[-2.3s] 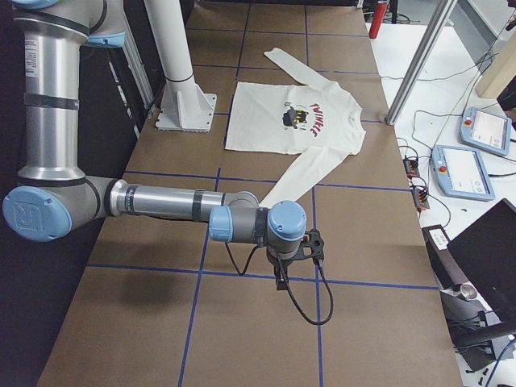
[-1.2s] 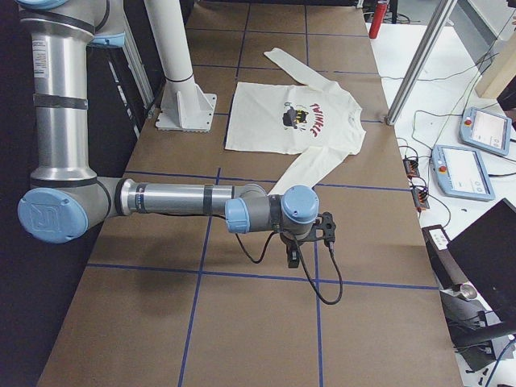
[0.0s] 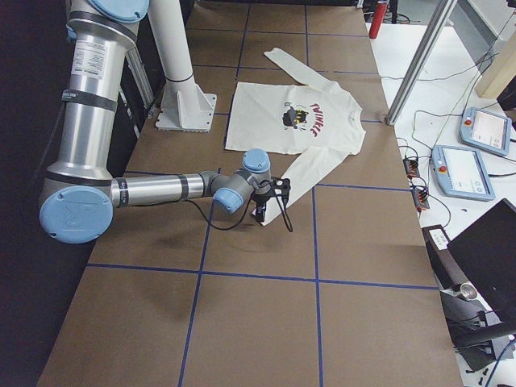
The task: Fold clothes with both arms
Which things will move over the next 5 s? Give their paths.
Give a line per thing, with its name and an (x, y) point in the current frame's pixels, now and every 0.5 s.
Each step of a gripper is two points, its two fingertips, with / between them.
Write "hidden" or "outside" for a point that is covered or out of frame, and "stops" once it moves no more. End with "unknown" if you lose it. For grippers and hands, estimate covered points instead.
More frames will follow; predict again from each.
cream long-sleeved printed shirt: (298, 125) (298, 125) (298, 125) (298, 124) (299, 121) (300, 119) (299, 115) (298, 112) stops
robot's right gripper: (265, 199)/(262, 220) (260, 206)/(258, 225) (260, 209)/(258, 224) (260, 211)/(260, 212) (273, 183)/(273, 184) (316, 129)/(316, 130) (343, 69)/(343, 70) (314, 65)/(314, 66) (304, 66)/(304, 67) (295, 67)/(296, 71) (300, 69)/(301, 83)

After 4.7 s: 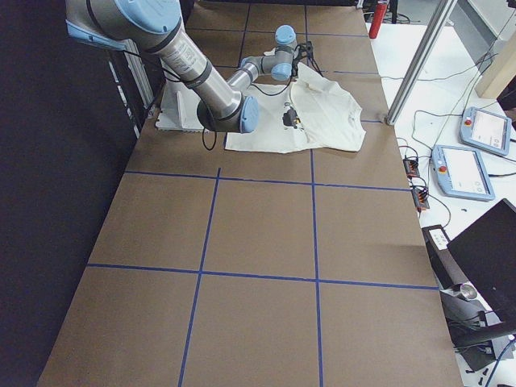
robot's left gripper: outside (300, 1)/(298, 7) (286, 29)/(289, 35) (272, 46)/(276, 52) (271, 47)/(275, 54) (271, 48)/(275, 54) (272, 50)/(275, 54) (273, 52)/(273, 52) (278, 52)/(278, 52) (299, 50)/(299, 50) (319, 63)/(319, 63)
robot's right gripper: (295, 67)/(297, 77) (307, 77)/(307, 91) (317, 108)/(318, 122) (321, 135)/(325, 152) (319, 141)/(323, 158) (319, 141)/(323, 158) (319, 141)/(323, 158) (319, 141)/(323, 158) (314, 149)/(317, 167) (300, 178)/(303, 198) (295, 187)/(296, 209)

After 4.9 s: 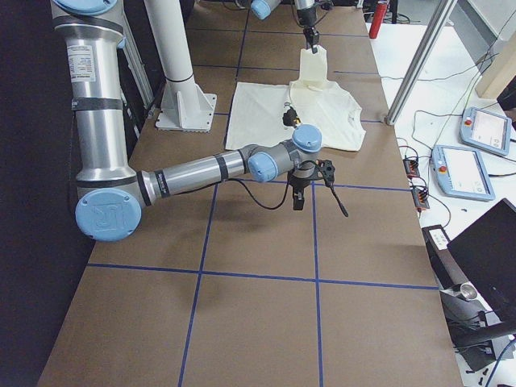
robot's left gripper: (316, 56)/(316, 56) (311, 96)/(312, 96) (296, 134)/(299, 135) (290, 130)/(297, 135) (290, 109)/(293, 118) (283, 77)/(281, 86) (280, 65)/(276, 74) stops
robot's right gripper: (294, 187)/(296, 208) (295, 188)/(297, 209) (297, 189)/(299, 210) (300, 183)/(301, 204) (291, 162)/(290, 182) (270, 146)/(267, 163) (247, 137)/(242, 152) (235, 140)/(229, 155) (232, 142)/(227, 156) (231, 143)/(227, 155) (229, 148)/(228, 150)

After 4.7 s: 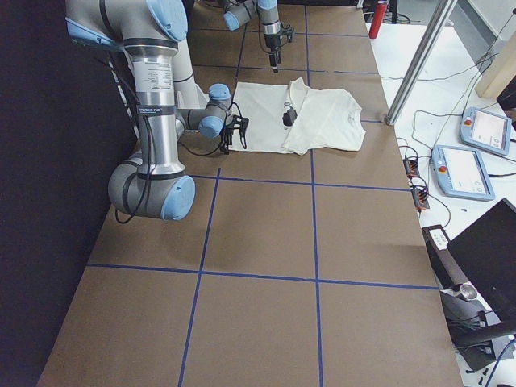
robot's left gripper: (279, 64)/(276, 73) (279, 65)/(276, 73) (272, 66)/(272, 74) (252, 75)/(254, 83) (241, 80)/(244, 87) (241, 82)/(242, 87) (240, 85)/(240, 85) (238, 77)/(238, 78) (228, 74)/(228, 75) (219, 72)/(219, 72) (231, 71)/(231, 71)
robot's right gripper: (230, 145)/(227, 153) (229, 148)/(228, 148) (230, 138)/(230, 138) (231, 133)/(231, 133) (232, 133)/(232, 133) (232, 133)/(232, 133) (234, 133)/(234, 133) (235, 130)/(234, 130) (219, 123)/(219, 124) (203, 117)/(203, 118) (228, 118)/(227, 118)

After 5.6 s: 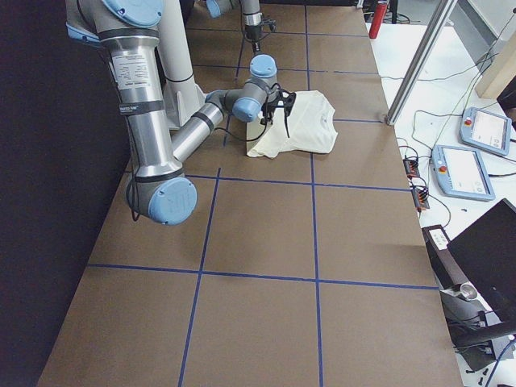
cream long-sleeved printed shirt: (286, 118) (292, 118) (297, 119) (301, 119) (301, 120) (301, 121) (302, 121) (302, 121) (302, 121) (291, 126) (279, 133)
robot's left gripper: (260, 65)/(260, 65) (286, 64)/(286, 64) (307, 78)/(307, 78) (312, 79)/(312, 80) (314, 80)/(314, 81) (313, 80)/(315, 82) (311, 74)/(315, 81) (309, 71)/(314, 77) stops
robot's right gripper: (273, 122)/(273, 123) (307, 122)/(307, 123) (328, 136)/(328, 136) (331, 143)/(331, 143) (331, 142)/(331, 142) (330, 139)/(327, 144) (312, 131)/(305, 148) (280, 144)/(274, 161) (278, 146)/(275, 156) (276, 149)/(276, 150) (242, 151)/(241, 151)

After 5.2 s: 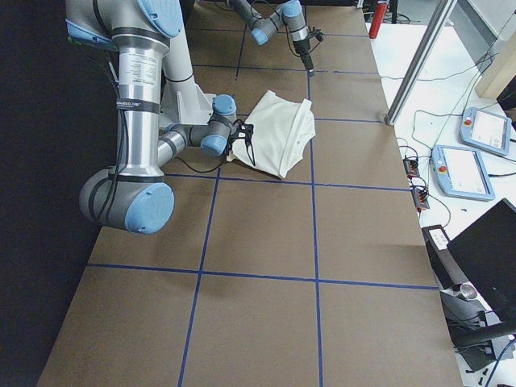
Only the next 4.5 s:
cream long-sleeved printed shirt: (275, 135) (269, 137) (263, 140) (260, 141) (260, 141) (262, 140) (271, 133) (281, 126) (290, 123) (298, 122)
robot's left gripper: (308, 71)/(312, 77) (299, 75)/(303, 80) (266, 90)/(272, 96) (252, 96)/(258, 102) (254, 96)/(260, 103) (257, 98)/(262, 104) (262, 100)/(263, 101) (287, 91)/(288, 91) (328, 96)/(328, 96) (338, 95)/(340, 97)
robot's right gripper: (229, 151)/(229, 152) (213, 144)/(212, 149) (241, 124)/(237, 143) (251, 122)/(247, 141) (252, 124)/(248, 143) (252, 125)/(248, 144) (254, 125)/(249, 144) (255, 124)/(250, 143) stops

